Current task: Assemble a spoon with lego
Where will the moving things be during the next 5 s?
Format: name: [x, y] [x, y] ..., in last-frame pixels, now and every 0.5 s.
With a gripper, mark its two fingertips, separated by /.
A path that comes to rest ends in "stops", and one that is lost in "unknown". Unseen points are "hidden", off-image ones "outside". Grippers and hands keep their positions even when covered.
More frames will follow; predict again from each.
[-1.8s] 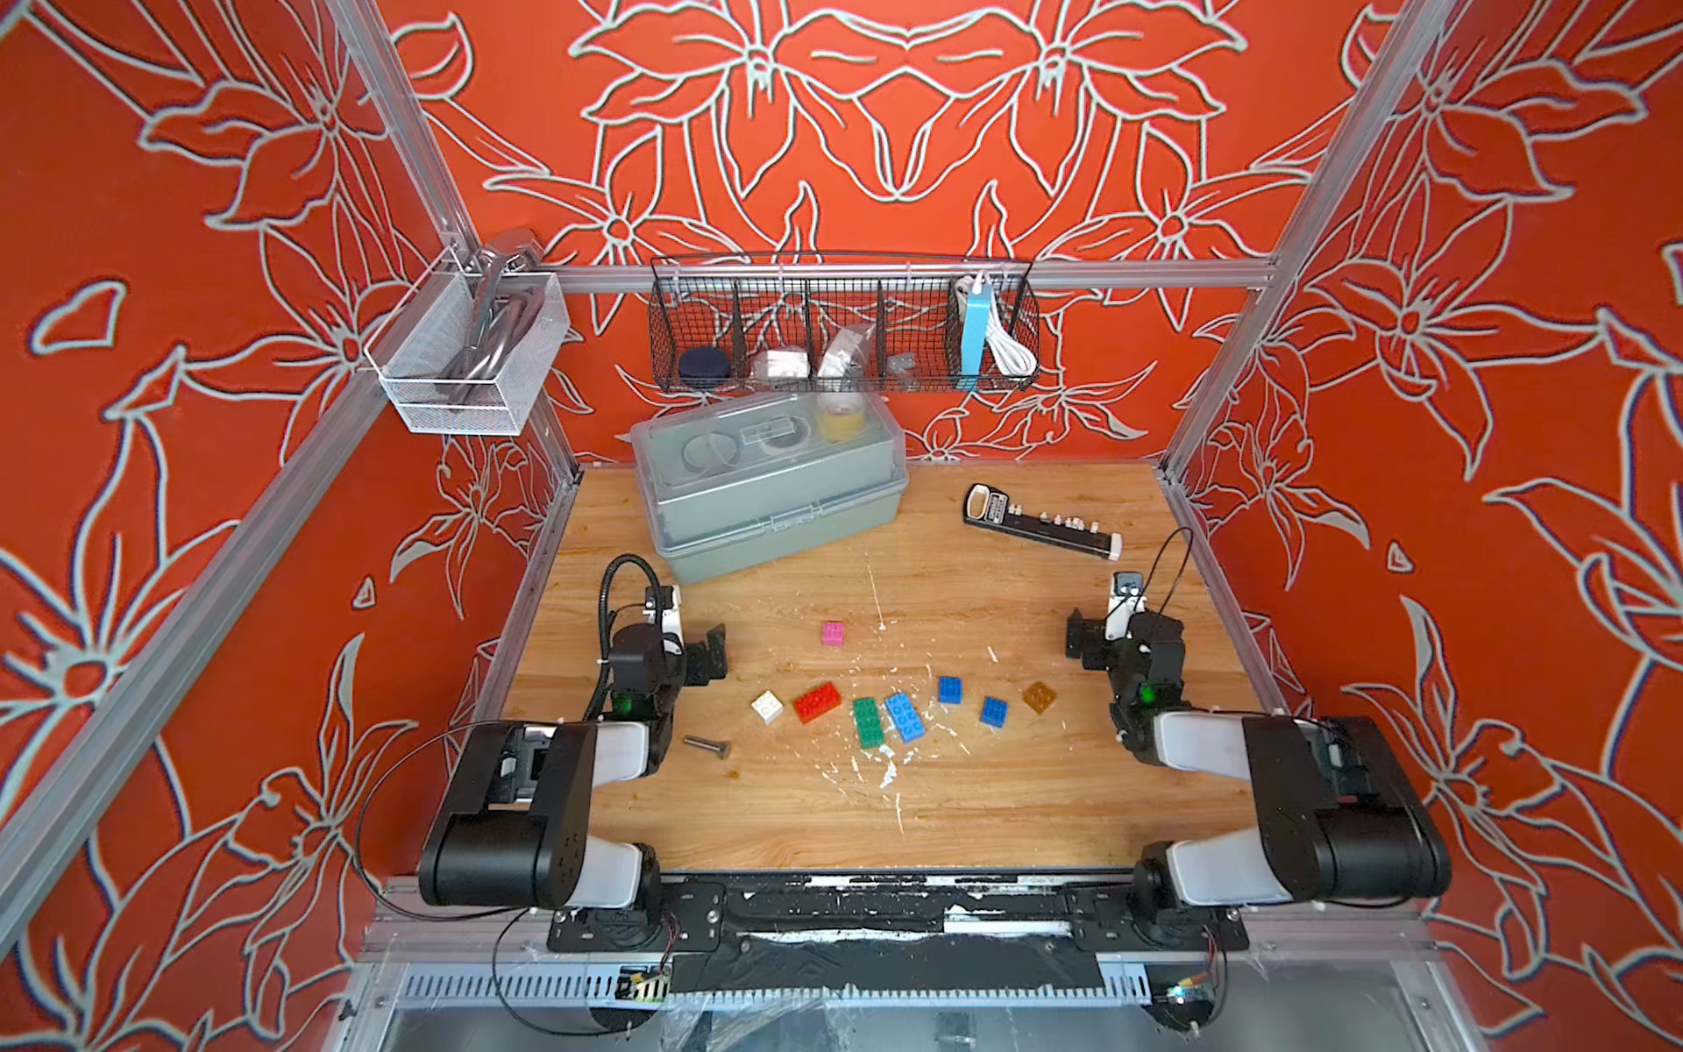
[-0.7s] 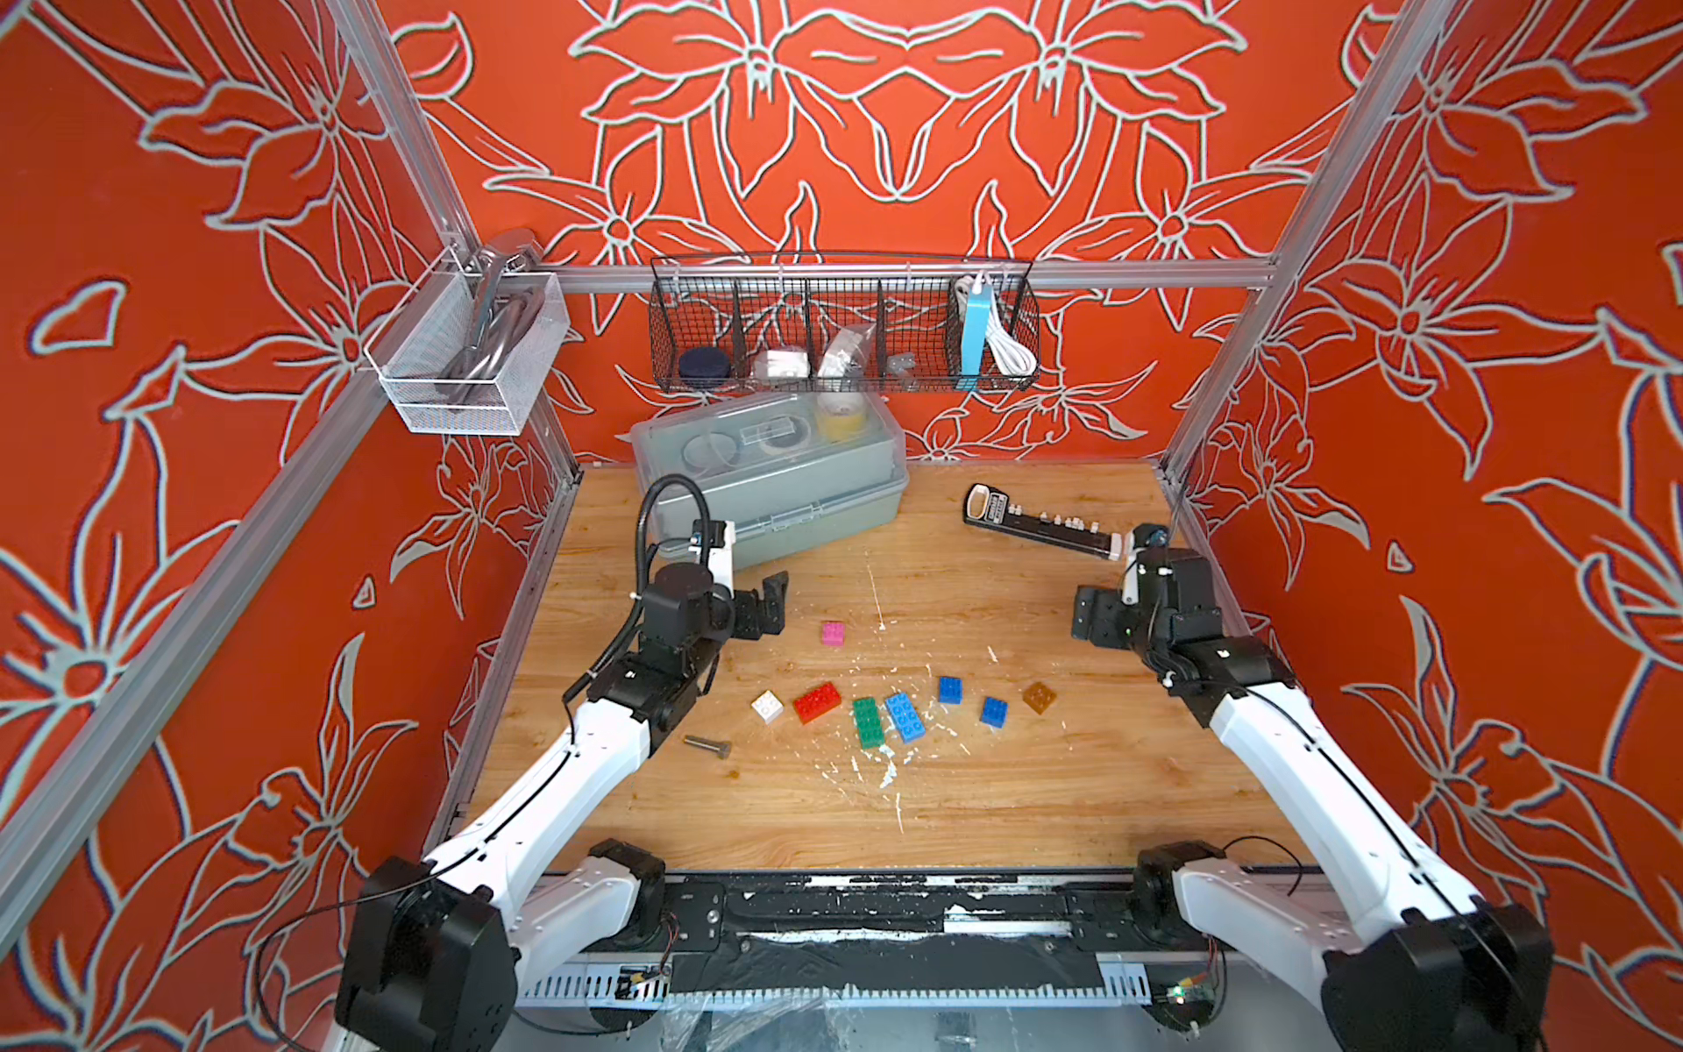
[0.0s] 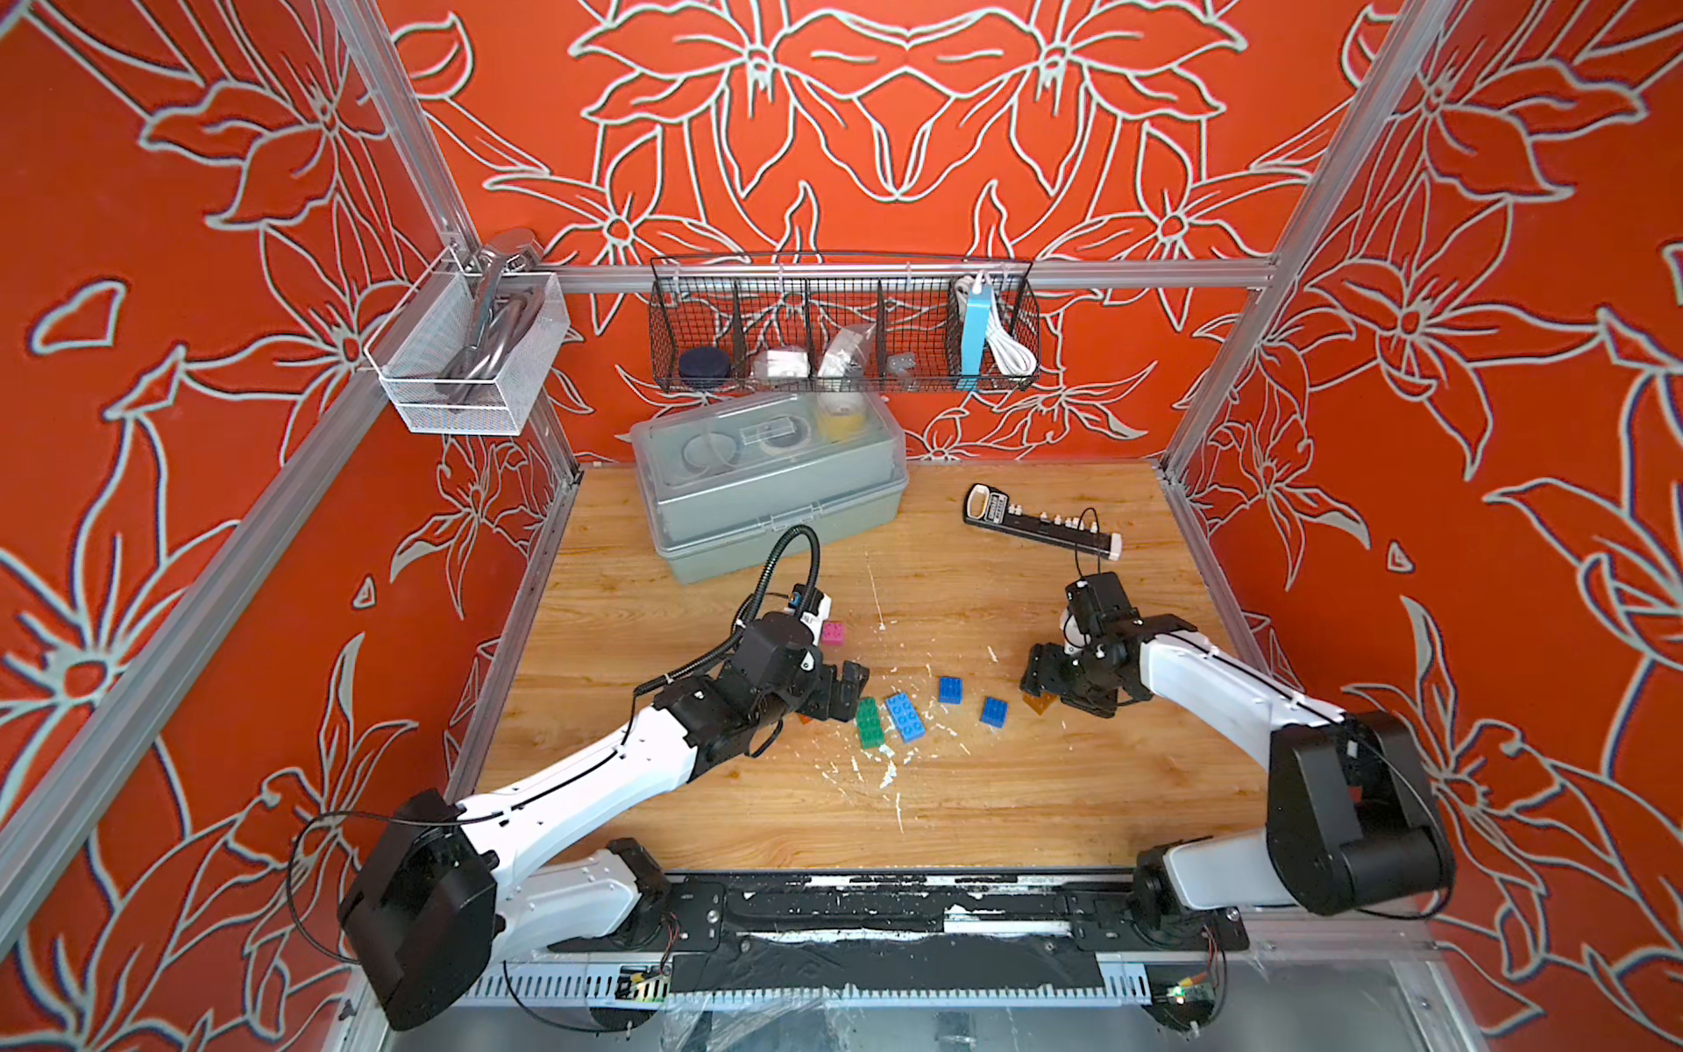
brown square brick: [1039, 697] [1023, 691] [1007, 683] [997, 676] [997, 676] [997, 676] [997, 676] hidden [997, 676] stops
robot's left gripper: [803, 656]/[865, 673] [801, 657]/[864, 674] [798, 658]/[861, 675] [795, 661]/[858, 678] [798, 664]/[861, 681] [800, 664]/[863, 681] [801, 665]/[863, 681] [802, 665]/[865, 681] [802, 665]/[865, 682] [803, 666]/[865, 683] [824, 680]/[882, 707]
robot's right gripper: [1023, 685]/[1069, 700] [1008, 687]/[1038, 697] [991, 672]/[1010, 676] [988, 665]/[1023, 670] [988, 693]/[1027, 698] [988, 701]/[1027, 704] [990, 703]/[1031, 707] [993, 715]/[1031, 717] [1000, 716]/[1028, 717] [1006, 711]/[1027, 712] [991, 667]/[1013, 668]

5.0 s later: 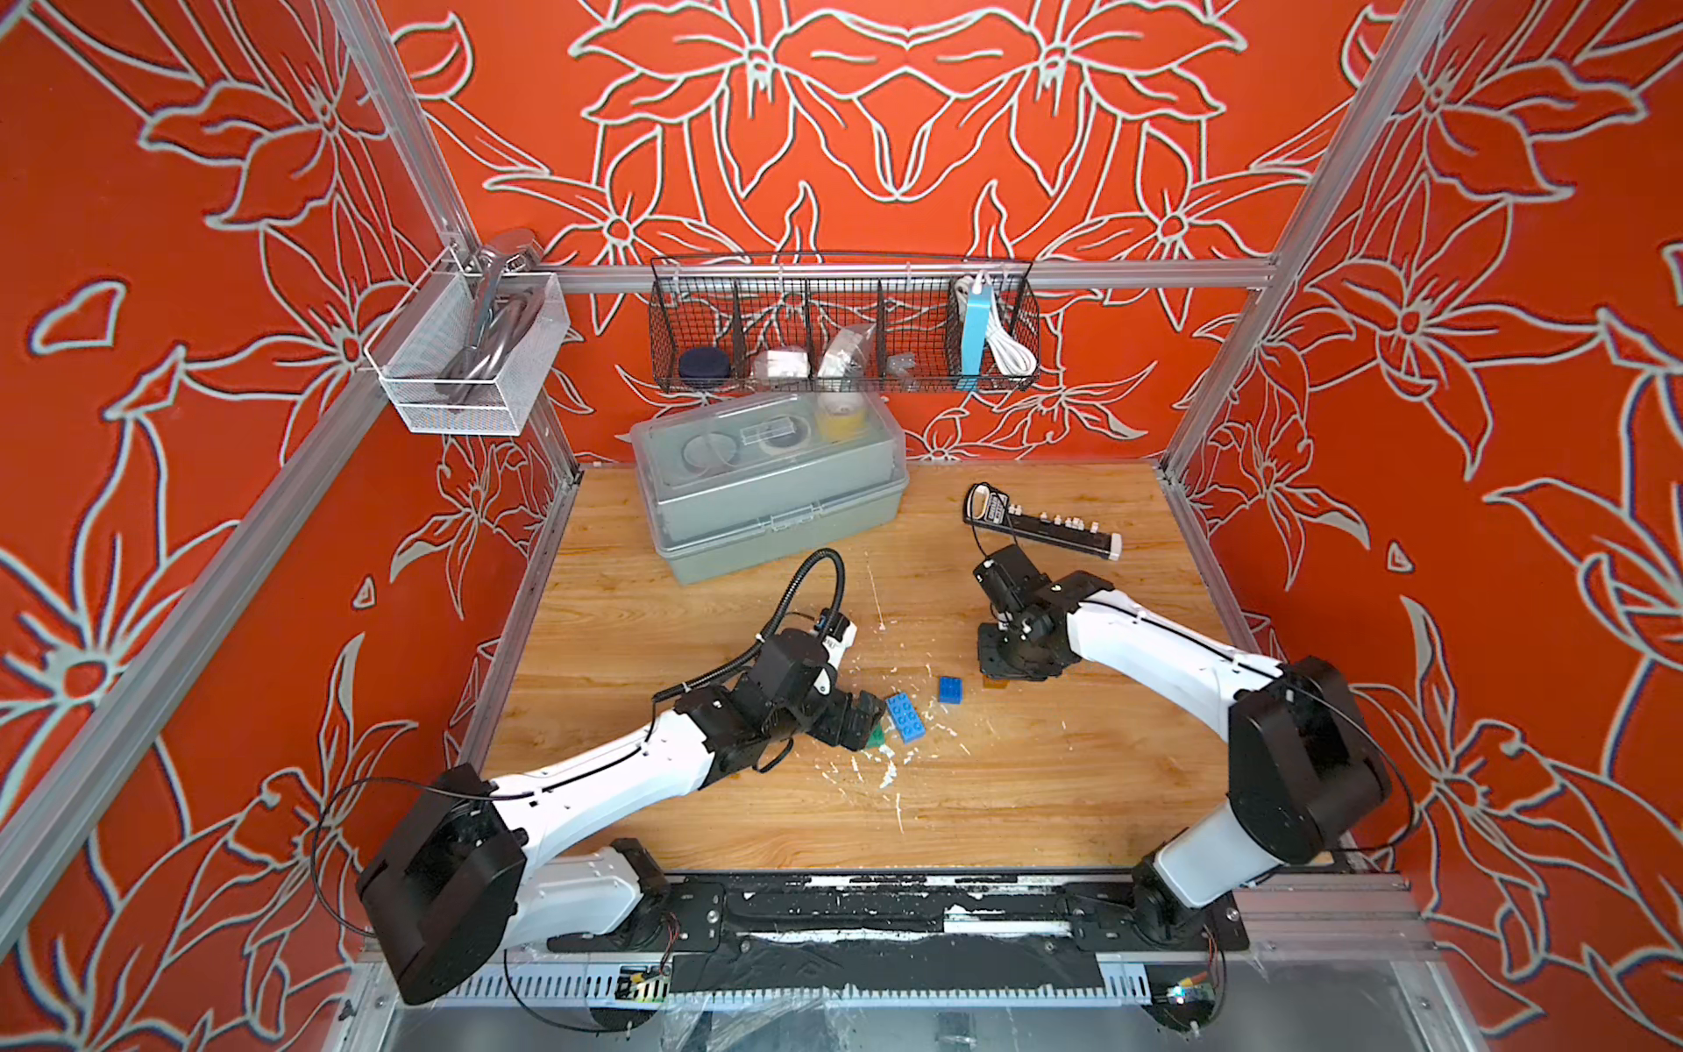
robot's right gripper: [991, 667]/[1013, 668] [988, 665]/[1009, 665] [986, 668]/[1007, 668] [987, 668]/[1007, 669] [988, 666]/[1009, 669] [991, 670]/[1011, 671] [988, 668]/[1009, 669] [993, 671]/[1033, 672] [953, 668]/[991, 667] [936, 686]/[968, 684] [939, 688]/[959, 687]

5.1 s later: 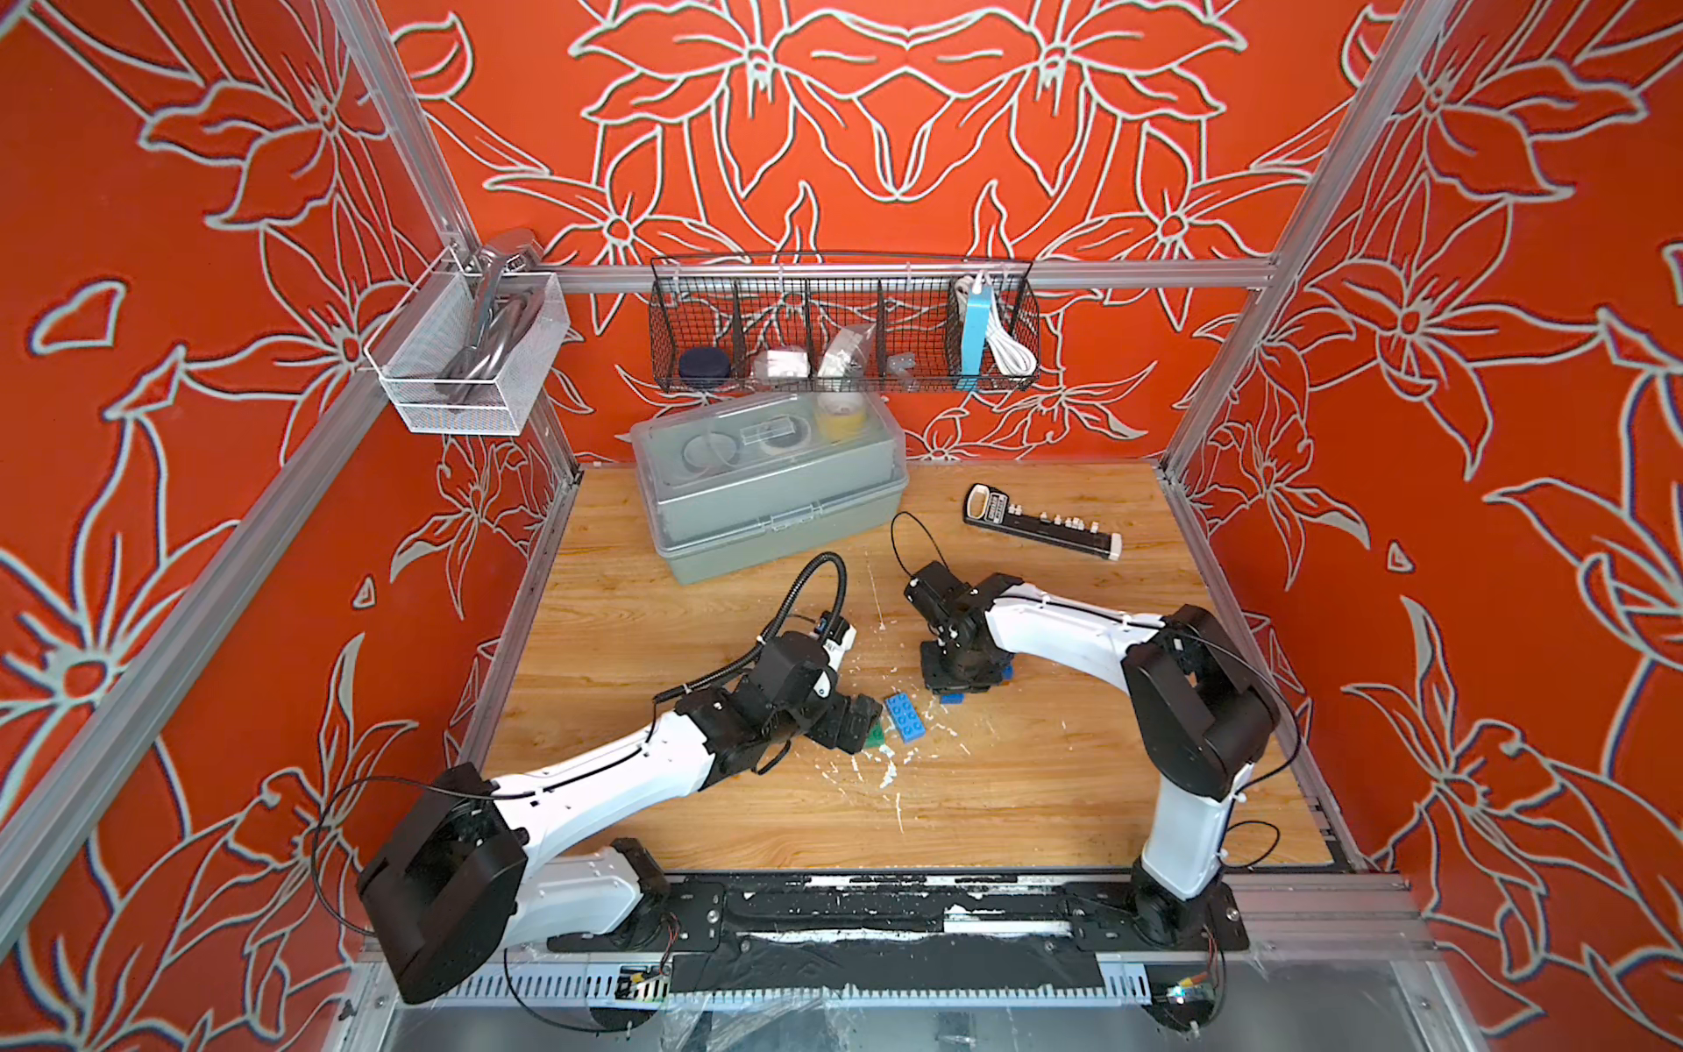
blue square brick: [949, 689] [984, 639] [997, 648] [999, 656] stops
robot's right gripper: [939, 688]/[960, 686] [969, 636]/[990, 633] [989, 647]/[1010, 643] [992, 660]/[1012, 656] [991, 657]/[1011, 654] [992, 659]/[1012, 657] [989, 663]/[1009, 662] [985, 667]/[1017, 665] [972, 670]/[1010, 670] [975, 665]/[1015, 665] [949, 648]/[987, 639]

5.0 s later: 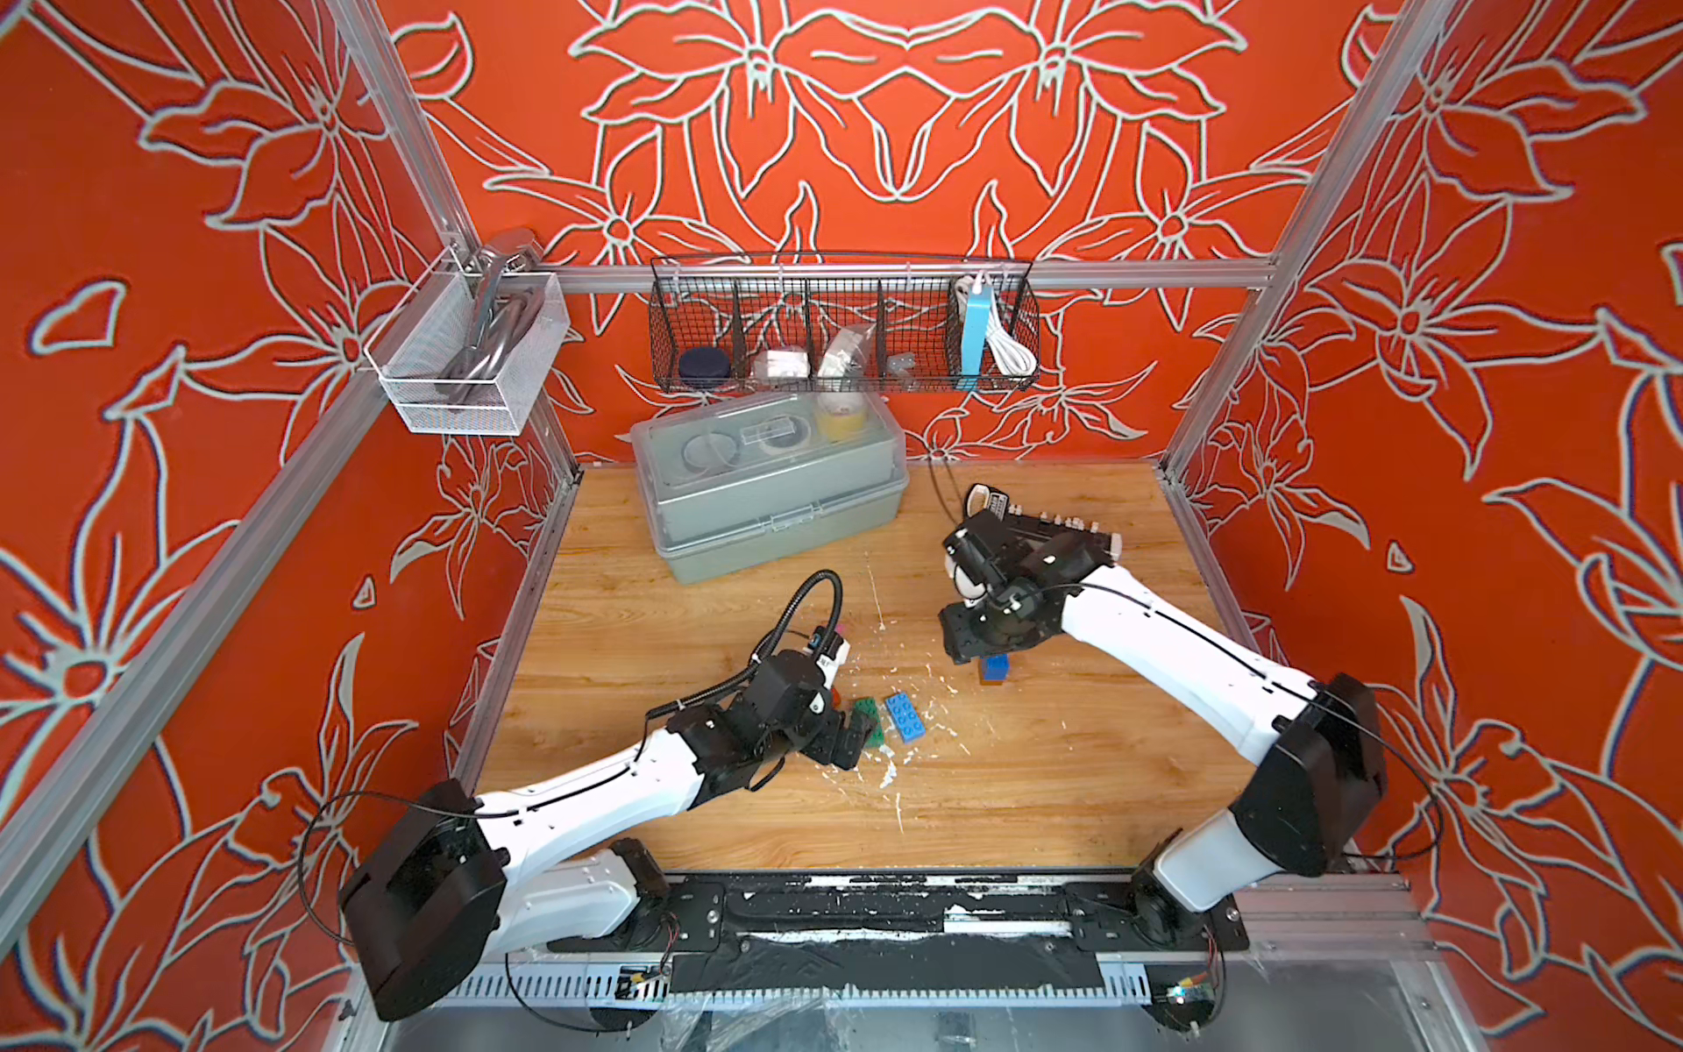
brown square brick: [991, 679] [991, 679] [991, 679] [991, 679] [989, 678] [977, 673] [956, 669] [950, 668] [949, 668] hidden hidden
blue square brick: [991, 673] [991, 673] [991, 673] [991, 673] [989, 672] [977, 668] [956, 663] [950, 663] [949, 663] hidden hidden
blue square brick: [994, 665] [994, 665] [994, 665] [994, 665] [990, 664] [977, 660] [956, 655] [950, 655] [949, 655] hidden hidden
robot's right gripper: [949, 648]/[987, 639] [891, 711]/[922, 693] [894, 698]/[929, 677] [983, 654]/[1029, 647] [983, 664]/[1014, 663] [971, 664]/[994, 664] [934, 652]/[968, 651] [929, 652]/[963, 652] [943, 645]/[980, 643] [904, 690]/[936, 671] [888, 718]/[916, 700]

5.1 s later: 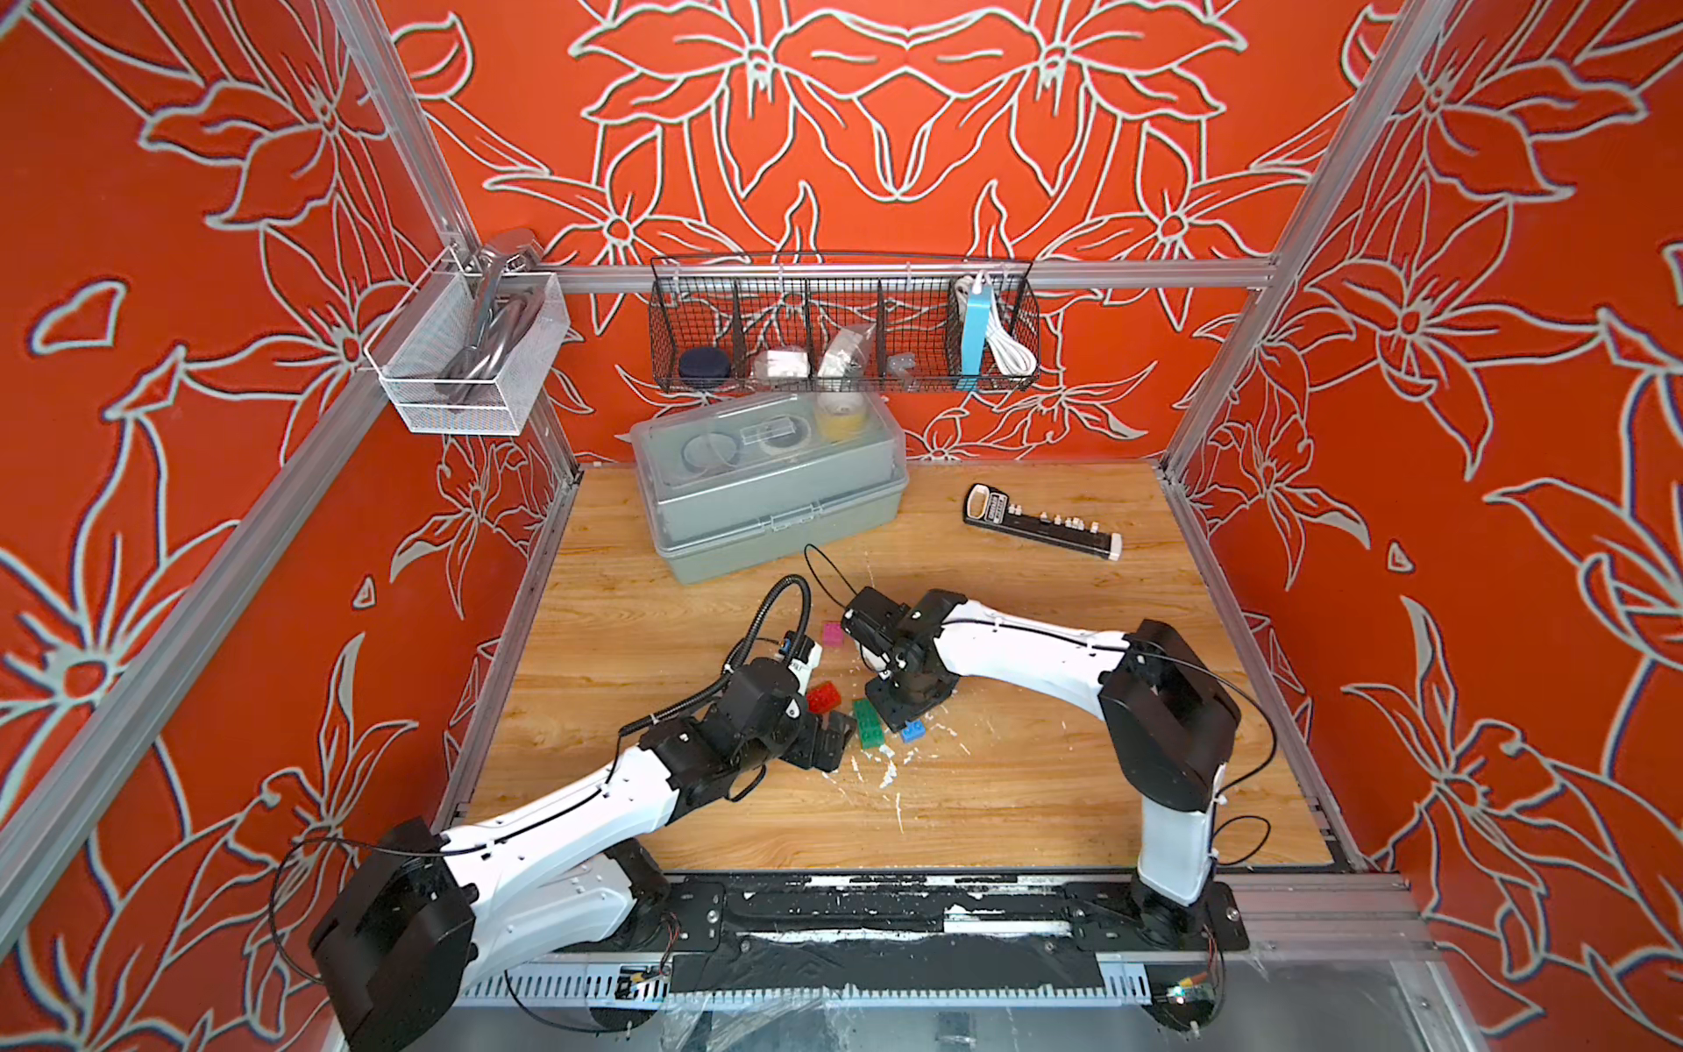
light blue long brick: [905, 715] [908, 715] [918, 705] [943, 653] [952, 631] stops
robot's right gripper: [888, 720]/[916, 702] [897, 722]/[915, 711] [908, 709]/[923, 696] [967, 651]/[972, 631] [962, 635]/[960, 616] [959, 644]/[956, 625] stops

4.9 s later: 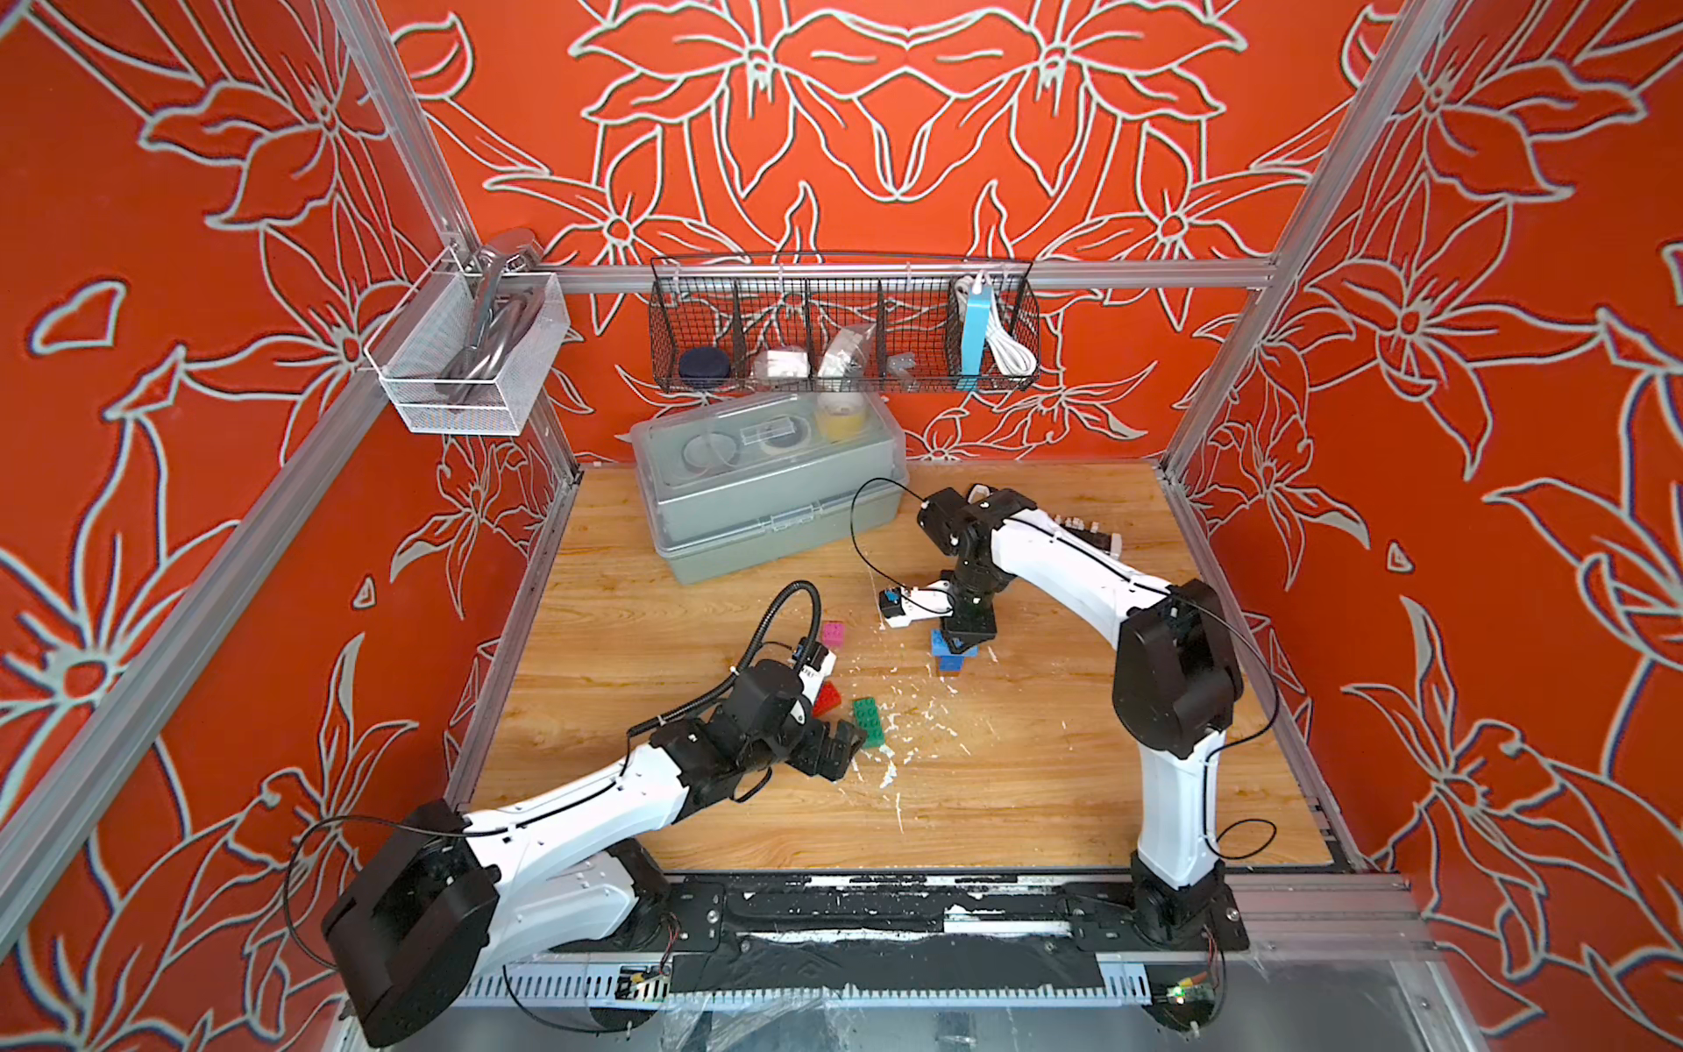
robot's left gripper: [807, 709]/[863, 736] [807, 708]/[863, 736] [804, 709]/[860, 737] [803, 707]/[859, 735] [799, 709]/[856, 737] [761, 696]/[826, 709] [790, 646]/[845, 652] [818, 632]/[859, 642] [824, 629]/[851, 637] [831, 630]/[847, 636] [875, 612]/[885, 627]
robot's right gripper: [955, 650]/[953, 633] [953, 652]/[951, 635] [952, 655]/[950, 637] [952, 654]/[950, 636] [952, 668]/[949, 622] [960, 646]/[975, 594] [969, 599]/[1016, 563] [996, 594]/[1047, 574] [997, 593]/[1048, 574] [993, 595]/[1044, 578] [999, 630]/[1031, 651]

